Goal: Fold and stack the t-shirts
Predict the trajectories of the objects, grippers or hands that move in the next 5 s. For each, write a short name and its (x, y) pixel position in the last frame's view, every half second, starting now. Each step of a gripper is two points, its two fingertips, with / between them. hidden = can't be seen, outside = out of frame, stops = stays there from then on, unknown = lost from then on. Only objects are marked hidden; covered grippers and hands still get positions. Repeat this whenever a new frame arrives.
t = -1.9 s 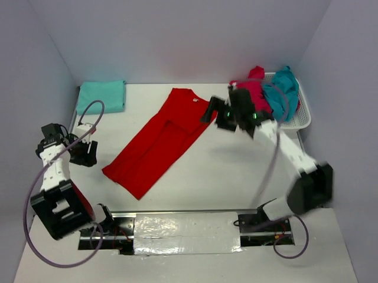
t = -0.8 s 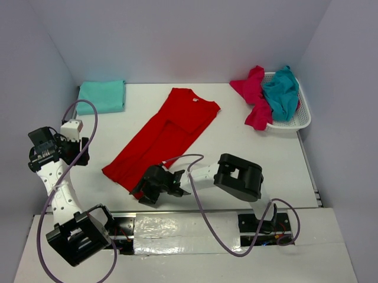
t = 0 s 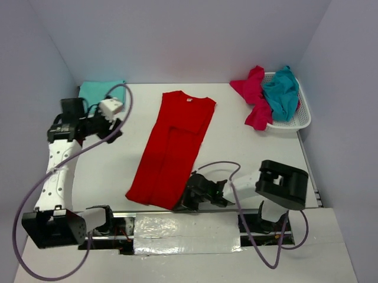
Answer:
red t-shirt: (174, 149) (179, 151) (179, 147) (180, 140) (180, 134) (181, 131) stops
robot's left gripper: (112, 123)/(122, 133) (153, 180)/(142, 193) (154, 194)/(140, 203) (152, 200)/(152, 200) (155, 152)/(155, 152) (161, 128)/(161, 128) (161, 127)/(163, 130) (143, 94)/(148, 99) (142, 116)/(143, 117) (140, 118)/(143, 121) (152, 144)/(148, 160)
robot's right gripper: (173, 209)/(173, 209) (185, 209)/(195, 211) (185, 211)/(195, 212) (188, 210)/(188, 210) (195, 165)/(195, 165) (200, 143)/(200, 143) (203, 134)/(209, 137) (194, 128)/(194, 128) (177, 145)/(177, 145) (185, 109)/(185, 109) (202, 138)/(214, 142)

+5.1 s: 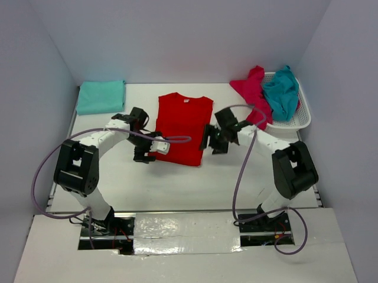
red t-shirt: (181, 130) (181, 132) (180, 133) (180, 162) (181, 166) (181, 162) (180, 160) (180, 160) (180, 160) stops
robot's left gripper: (153, 147)/(149, 163) (154, 150)/(151, 163) (154, 156)/(154, 156) (149, 188)/(149, 188) (157, 155)/(157, 155) (159, 144)/(159, 144) (142, 109)/(152, 116) (162, 152)/(162, 152) (151, 118)/(161, 128) (141, 160)/(152, 165) (149, 163)/(161, 162)
robot's right gripper: (199, 149)/(212, 152) (189, 160)/(197, 165) (195, 165)/(195, 165) (199, 198)/(199, 198) (211, 167)/(211, 167) (207, 149)/(209, 150) (213, 135)/(214, 135) (201, 153)/(201, 153) (203, 145)/(208, 146) (207, 160)/(216, 163) (205, 163)/(213, 166)

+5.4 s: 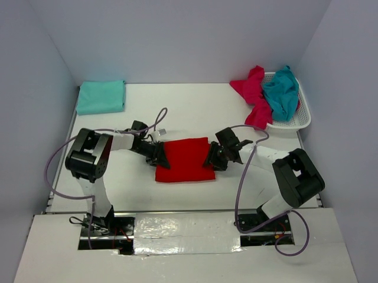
red t-shirt: (184, 160) (169, 131) (145, 94) (122, 91) (108, 91) (101, 92) (100, 93) (99, 94) (97, 95) stops
robot's left gripper: (167, 168)/(170, 167) (154, 129)/(154, 129) (129, 95)/(129, 95) (98, 73)/(98, 73) (83, 89)/(89, 90) (70, 91)/(88, 90) (124, 83)/(139, 93) (108, 99)/(123, 107) (109, 95)/(124, 104) (106, 100)/(119, 106) (112, 110)/(112, 110)
robot's right gripper: (203, 165)/(211, 169) (207, 158)/(215, 161) (213, 151)/(221, 153) (214, 156)/(223, 157) (212, 158)/(221, 160) (212, 159)/(221, 160) (209, 141)/(219, 142) (214, 142)/(223, 143) (214, 143)/(223, 144) (215, 147)/(224, 148) (217, 146)/(226, 147)

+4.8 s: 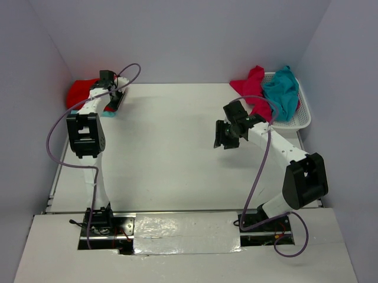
teal t-shirt: (282, 94) (282, 94) (282, 94) (282, 94) (282, 93) (262, 93) (192, 132) (162, 184) (159, 185) (161, 181) (174, 168)
robot's left gripper: (111, 107)/(115, 109) (113, 117)/(114, 117) (102, 98)/(119, 105) (76, 82)/(98, 86) (106, 93)/(122, 101) (101, 104)/(119, 112) (79, 93)/(102, 97) (93, 123)/(111, 129) (113, 151)/(128, 160) (122, 138)/(123, 139) (125, 148)/(125, 148)
robot's right gripper: (215, 146)/(224, 147) (219, 146)/(228, 147) (230, 118)/(246, 125) (266, 75)/(280, 83) (272, 97)/(273, 97) (271, 41)/(271, 41) (194, 52)/(201, 51) (194, 155)/(203, 153) (172, 193)/(187, 185) (186, 178)/(186, 178) (204, 141)/(220, 139)

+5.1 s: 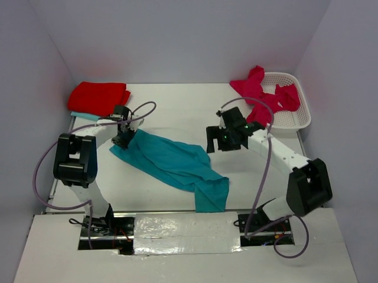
teal t-shirt: (176, 165) (174, 164) (167, 157) (171, 145) (173, 145) (174, 144) (177, 138) (183, 128) (182, 99) (177, 108) (177, 121)
robot's left gripper: (124, 148)/(124, 148) (121, 132)/(121, 132) (143, 115)/(147, 119) (187, 156)/(189, 164) (202, 156)/(206, 163) (207, 155)/(208, 156) (202, 157)/(204, 161) (206, 158)/(206, 158) (114, 41)/(114, 41) (104, 93)/(104, 93) (108, 89)/(108, 89)
robot's right gripper: (208, 151)/(225, 149) (212, 193)/(229, 195) (209, 168)/(209, 168) (219, 142)/(219, 142) (220, 142)/(220, 142) (221, 144)/(221, 144) (225, 141)/(225, 141) (225, 140)/(225, 140) (242, 65)/(242, 65) (239, 125)/(239, 125) (234, 101)/(234, 101)

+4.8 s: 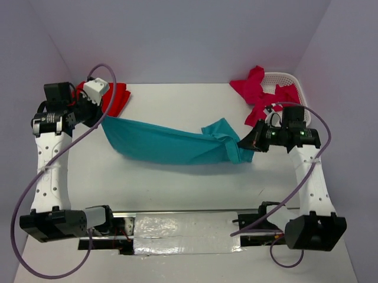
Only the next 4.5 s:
teal t-shirt: (177, 143) (177, 97) (186, 78) (188, 120) (186, 148) (186, 149) (186, 150) (186, 151) (181, 145) (176, 140)
robot's left gripper: (103, 115)/(103, 115) (109, 50)/(109, 50) (108, 56)/(108, 56) (119, 146)/(119, 146) (114, 164)/(114, 164) (113, 167)/(113, 167) (102, 164)/(110, 182) (129, 122)/(137, 128) (128, 110)/(137, 113) (123, 106)/(137, 111)
robot's right gripper: (238, 145)/(238, 145) (227, 65)/(227, 65) (238, 50)/(238, 50) (227, 169)/(227, 169) (226, 170)/(237, 179) (232, 174)/(241, 180) (230, 136)/(241, 140) (221, 130)/(228, 131) (215, 121)/(223, 122) (212, 100)/(224, 102)

